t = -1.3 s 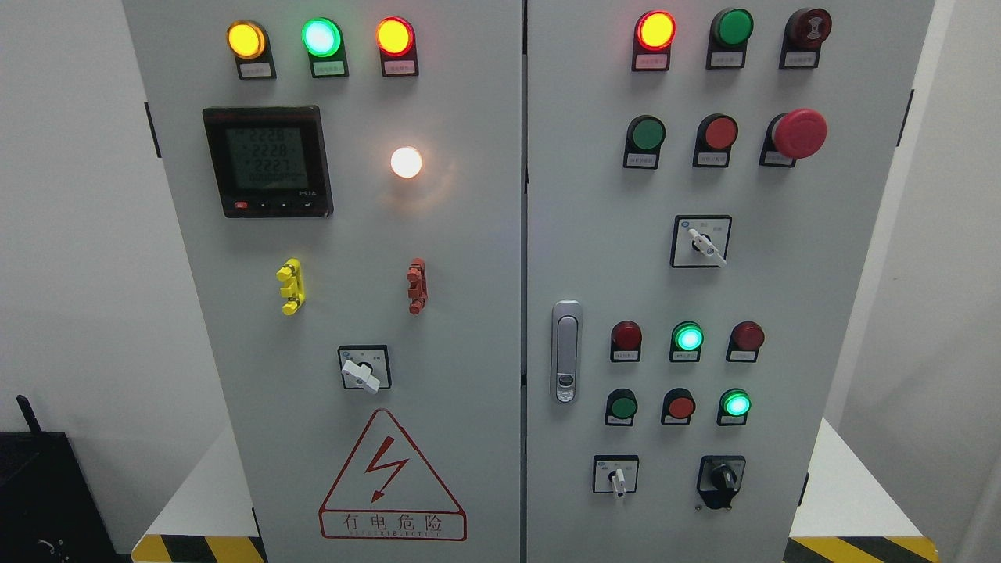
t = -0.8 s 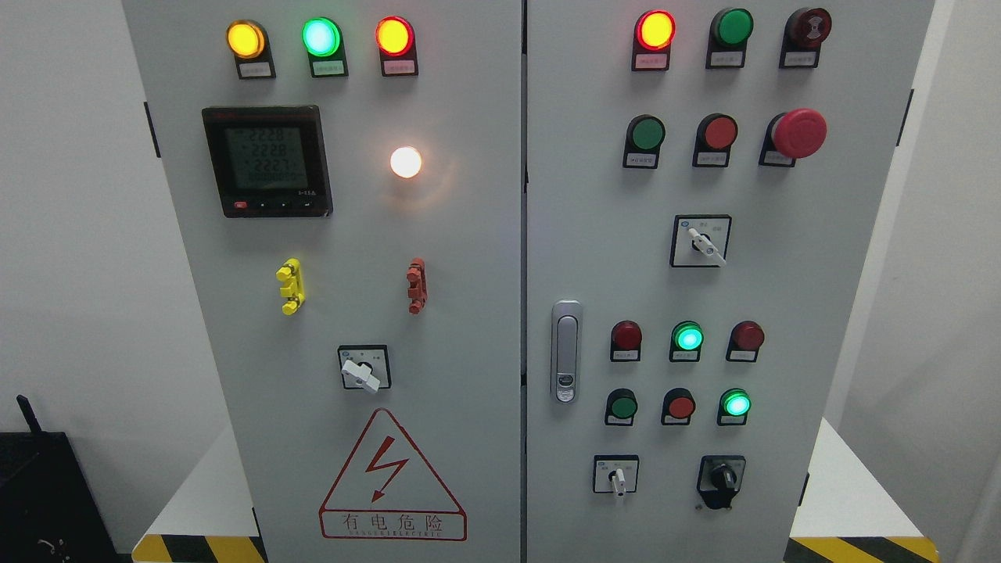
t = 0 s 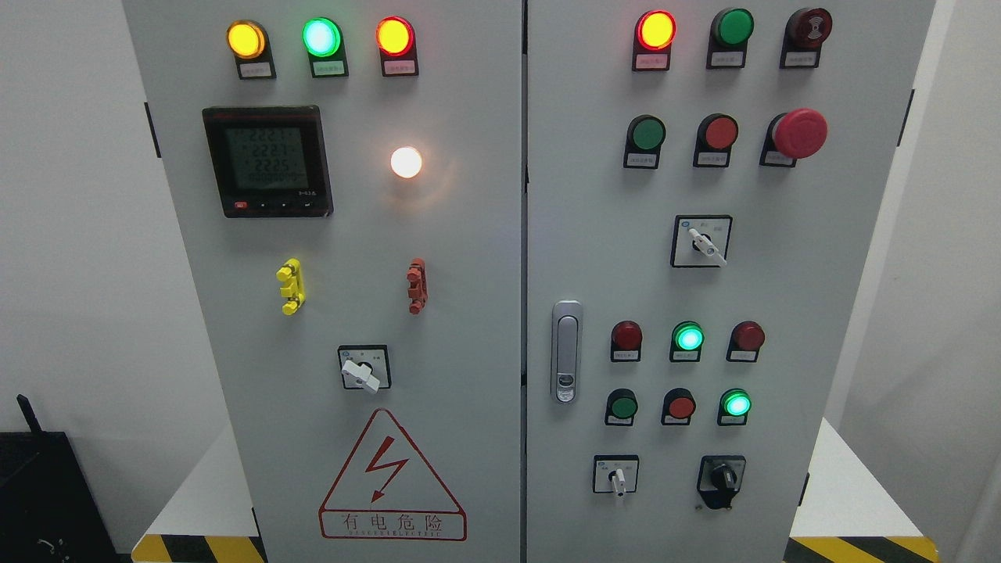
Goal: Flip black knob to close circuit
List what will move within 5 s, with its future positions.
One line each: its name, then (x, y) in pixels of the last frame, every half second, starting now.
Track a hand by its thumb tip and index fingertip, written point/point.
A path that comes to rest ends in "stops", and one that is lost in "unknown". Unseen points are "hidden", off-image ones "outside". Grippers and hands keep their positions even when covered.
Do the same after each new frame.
right robot hand: outside outside outside outside (697, 561)/(762, 555) (689, 549)/(752, 544) (696, 525)/(759, 528) (700, 506)/(764, 513) (704, 502)/(768, 505) (708, 500)/(770, 505) (712, 501)/(773, 508)

